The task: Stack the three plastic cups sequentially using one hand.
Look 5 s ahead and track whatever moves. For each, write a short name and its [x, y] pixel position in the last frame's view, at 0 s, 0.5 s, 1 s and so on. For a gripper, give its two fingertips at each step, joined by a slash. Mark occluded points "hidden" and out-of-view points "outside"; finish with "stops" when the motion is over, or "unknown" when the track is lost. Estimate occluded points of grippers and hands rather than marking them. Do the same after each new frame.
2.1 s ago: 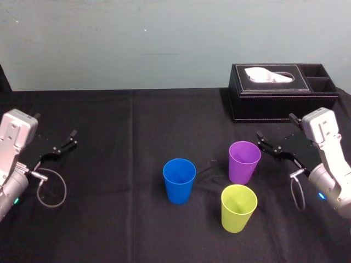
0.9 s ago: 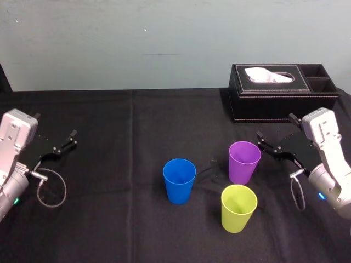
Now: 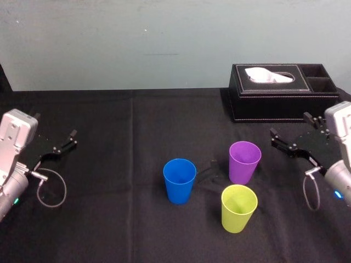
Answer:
robot's right gripper: [272, 127]/[303, 113] [285, 134]/[315, 117] [283, 168]/[308, 144] [277, 202]/[296, 172] [262, 224]/[280, 192] [253, 230]/[269, 198] [247, 229]/[263, 199] [241, 226]/[258, 197] [235, 225]/[252, 195] [228, 220]/[245, 192] [223, 216]/[241, 189]

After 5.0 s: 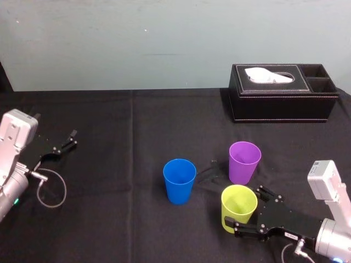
lime green plastic cup: [239, 208] [239, 207] [239, 205] [239, 198] [232, 168] [214, 149] [197, 151] [182, 152] [180, 153] [179, 154] [179, 157]
robot's right gripper: [223, 216]/[241, 189] [225, 213]/[239, 191] [225, 212]/[239, 192] [226, 203]/[240, 183] [222, 169]/[237, 148] [194, 151]/[210, 131] [176, 156]/[191, 135] [169, 158]/[183, 136] [167, 159]/[181, 138] [166, 159]/[180, 138] [166, 161]/[181, 141]

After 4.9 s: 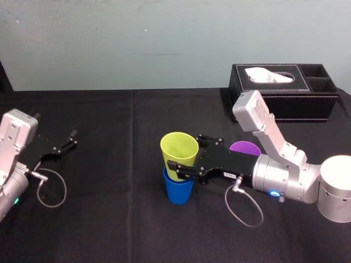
lime green plastic cup: [179, 156] [179, 163] [179, 169] [179, 176] stops
robot's right gripper: [166, 161]/[181, 140] [166, 164]/[180, 145] [166, 165]/[180, 145] [164, 168]/[183, 142] [164, 168]/[184, 142] [187, 156]/[208, 131] [232, 157]/[255, 135] [250, 172]/[273, 152] [248, 179]/[271, 160] [244, 182]/[266, 164] [238, 180]/[260, 161]

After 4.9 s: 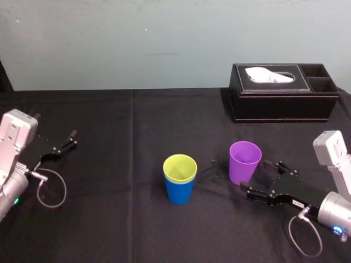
purple plastic cup: [243, 162] [243, 162] [243, 162] [242, 162] [242, 162] [242, 162] [242, 162] [246, 153] [243, 137] [222, 132] [191, 136]
robot's right gripper: [239, 181]/[262, 162] [234, 176]/[256, 157] [230, 171]/[251, 153] [226, 168]/[248, 150] [226, 165]/[248, 147] [228, 163]/[245, 149] [229, 163]/[245, 149] [232, 156]/[249, 142] [230, 138]/[247, 121] [202, 133]/[218, 113] [176, 142]/[191, 121]

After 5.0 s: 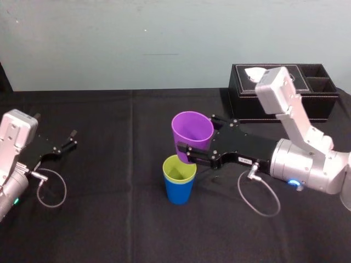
purple plastic cup: [191, 136] [183, 145] [181, 149] [181, 149] [180, 149] [179, 152] [178, 157] [179, 164] [179, 170] [179, 173] [180, 173]
robot's right gripper: [176, 142]/[191, 121] [166, 151]/[182, 130] [165, 154]/[180, 133] [166, 153]/[182, 133] [165, 152]/[180, 132] [164, 155]/[179, 136] [164, 160]/[178, 142] [163, 161]/[179, 141] [162, 164]/[182, 138] [164, 160]/[184, 134] [203, 138]/[228, 116]

